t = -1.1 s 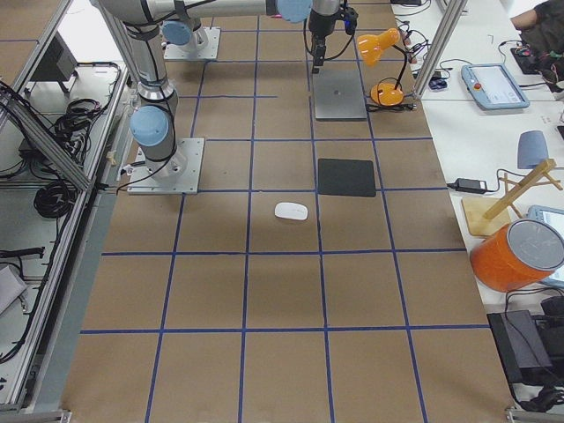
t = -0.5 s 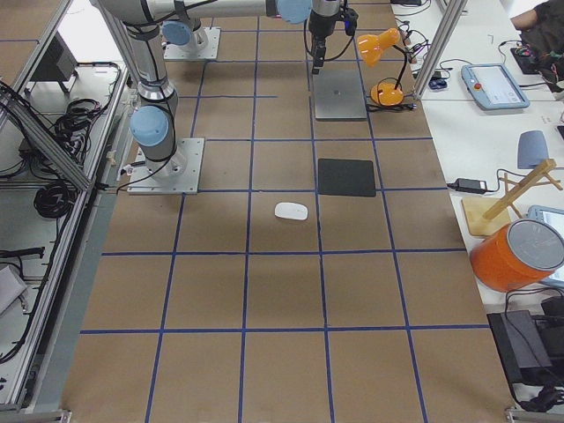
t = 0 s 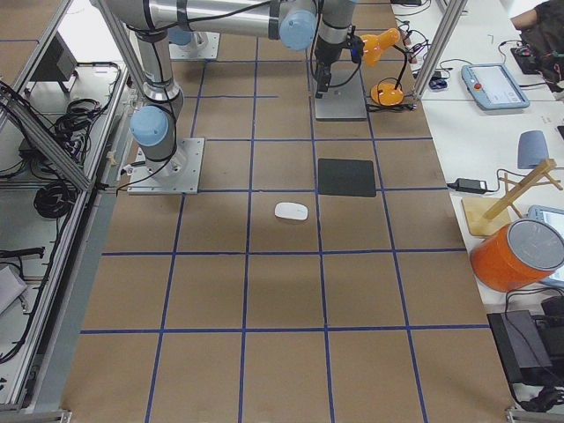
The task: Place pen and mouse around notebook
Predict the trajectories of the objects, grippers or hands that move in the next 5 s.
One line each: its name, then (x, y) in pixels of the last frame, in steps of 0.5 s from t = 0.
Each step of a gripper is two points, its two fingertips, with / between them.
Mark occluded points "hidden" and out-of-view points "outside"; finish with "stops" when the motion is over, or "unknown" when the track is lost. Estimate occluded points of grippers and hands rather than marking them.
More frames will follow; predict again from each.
white computer mouse: (291, 211) (291, 211) (291, 211) (291, 211) (295, 207) (301, 203) (316, 188) (338, 164) (340, 167) stops
pink pen: hidden hidden (283, 16) (283, 16) (284, 15) (286, 13) (292, 16) (301, 32) (295, 63) (291, 84) (290, 90)
right gripper: (319, 98)/(319, 91) (310, 154)/(311, 146) (302, 211)/(303, 201) (298, 221)/(299, 209) (302, 217)/(303, 205) (308, 211)/(308, 200) (322, 196)/(323, 184) (345, 172)/(345, 161) (347, 175)/(347, 164) (347, 165)/(347, 154) (343, 133)/(344, 124)
left gripper: outside outside outside (281, 18)/(281, 12) (283, 16)/(283, 12) (286, 15)/(286, 11) (293, 16)/(294, 15) (300, 30)/(304, 32) (294, 60)/(299, 62) (289, 81)/(295, 82) (288, 86)/(294, 87)

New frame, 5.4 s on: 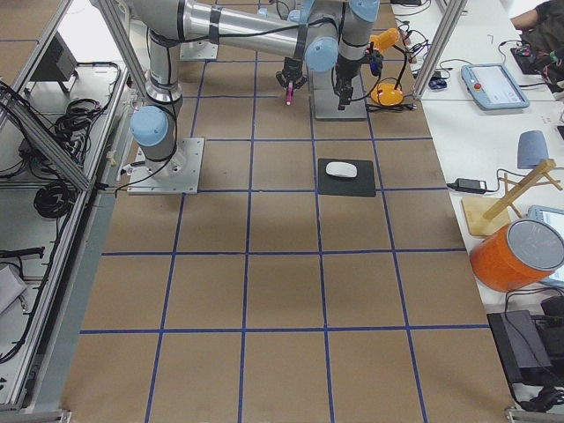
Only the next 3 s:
right gripper: (341, 110)/(342, 102) (328, 88)/(328, 81) (315, 67)/(315, 60) stops
left gripper: (286, 91)/(293, 92) (288, 67)/(298, 68) (290, 44)/(304, 44) outside outside outside outside

